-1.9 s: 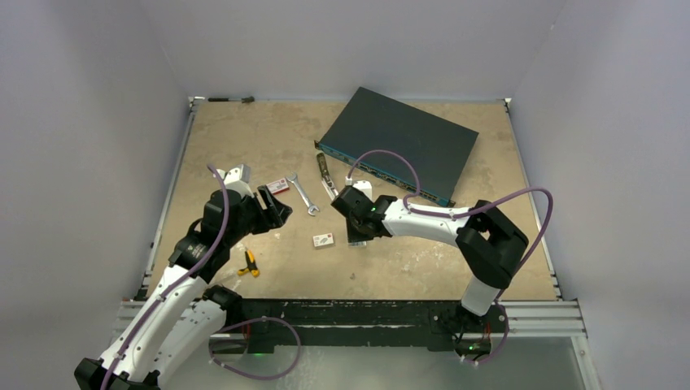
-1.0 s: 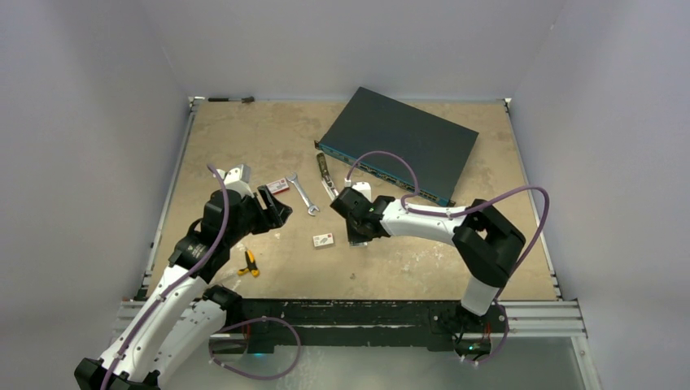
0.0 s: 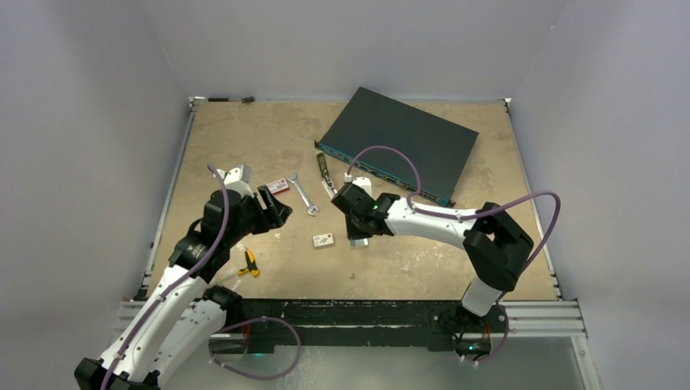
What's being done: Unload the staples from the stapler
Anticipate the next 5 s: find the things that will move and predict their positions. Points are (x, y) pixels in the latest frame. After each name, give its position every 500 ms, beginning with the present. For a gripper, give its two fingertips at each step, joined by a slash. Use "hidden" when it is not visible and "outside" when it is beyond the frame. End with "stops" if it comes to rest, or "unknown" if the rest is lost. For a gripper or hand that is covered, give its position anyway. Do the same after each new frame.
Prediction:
robot's right gripper: (353, 234)/(356, 233) (338, 272)/(348, 270) (347, 279)/(358, 276) (348, 282)/(358, 280) (332, 273)/(342, 270) (333, 268)/(345, 264) (336, 272)/(348, 268) (338, 269)/(344, 268) (341, 269)/(346, 268) (346, 256)/(351, 255) (362, 229)/(367, 228)

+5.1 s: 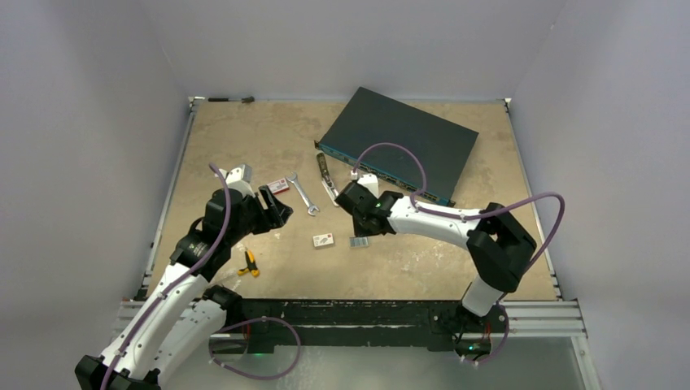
robot's left gripper: (273, 213)/(290, 209) (273, 213)/(290, 209) (273, 213)/(290, 209) (273, 213)/(290, 209) (275, 215)/(293, 211) (296, 226)/(312, 223) (297, 230)/(313, 227) (298, 230)/(314, 226) (304, 235)/(316, 233) (310, 241)/(317, 240) (313, 239)/(319, 239)
robot's right gripper: (362, 230)/(366, 229) (361, 234)/(366, 233) (361, 236)/(366, 235) (359, 236)/(367, 234) (357, 227)/(374, 226) (368, 232)/(378, 232) (369, 234)/(374, 233) (371, 238)/(374, 237) (372, 237)/(372, 237) (374, 238)/(374, 238) (367, 229)/(367, 229)

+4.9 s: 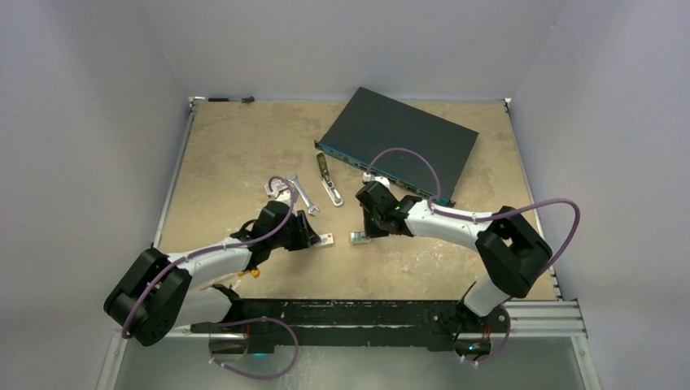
small tray of silver staples: (360, 237) (349, 232) (344, 234) (342, 235) stops
robot's right gripper: (369, 232)/(369, 232) (356, 226)/(356, 226) (351, 227)/(351, 227) (349, 229)/(349, 229) stops

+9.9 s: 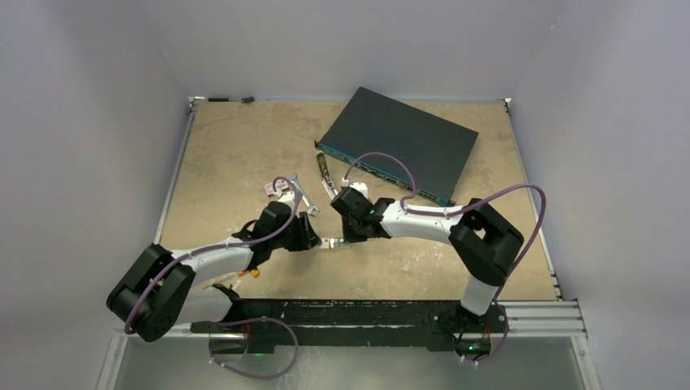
small tray of silver staples: (340, 242) (339, 242) (336, 243) (335, 243) (332, 243) (328, 243) (325, 244) stops
robot's left gripper: (313, 240)/(320, 240) (313, 241)/(319, 241) (311, 243)/(317, 242) (310, 243)/(317, 242) (310, 243)/(317, 242) (311, 243)/(318, 242) (309, 243)/(317, 242) (303, 243)/(312, 241) (298, 243)/(302, 243) (305, 242)/(306, 242) (309, 242)/(310, 242)
robot's right gripper: (349, 238)/(349, 238) (348, 237)/(348, 237) (347, 239)/(347, 239) (346, 239)/(346, 239) (342, 236)/(342, 236) (334, 237)/(334, 237) (330, 240)/(334, 239) (338, 238)/(341, 238) (342, 240)/(342, 240) (333, 239)/(333, 239) (331, 241)/(331, 241)

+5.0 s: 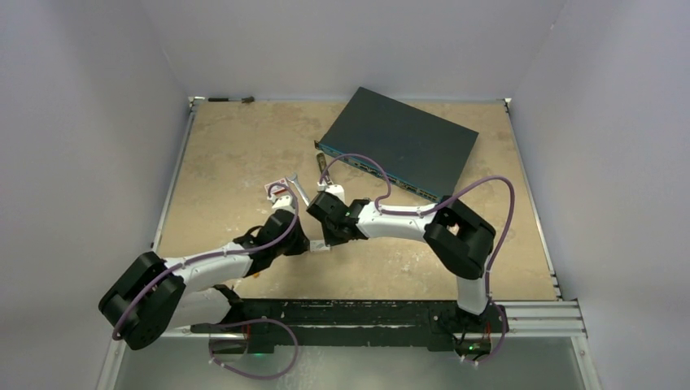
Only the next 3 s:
robot's left gripper: (309, 242)/(310, 242) (305, 245)/(306, 245) (309, 245)/(310, 245) (293, 239)/(299, 238) (267, 218)/(292, 212) (241, 207)/(276, 201) (233, 207)/(268, 200)
robot's right gripper: (331, 241)/(331, 241) (336, 246)/(336, 246) (332, 246)/(332, 246) (348, 243)/(352, 242) (348, 214)/(372, 211) (394, 202)/(417, 202) (423, 199)/(450, 203)

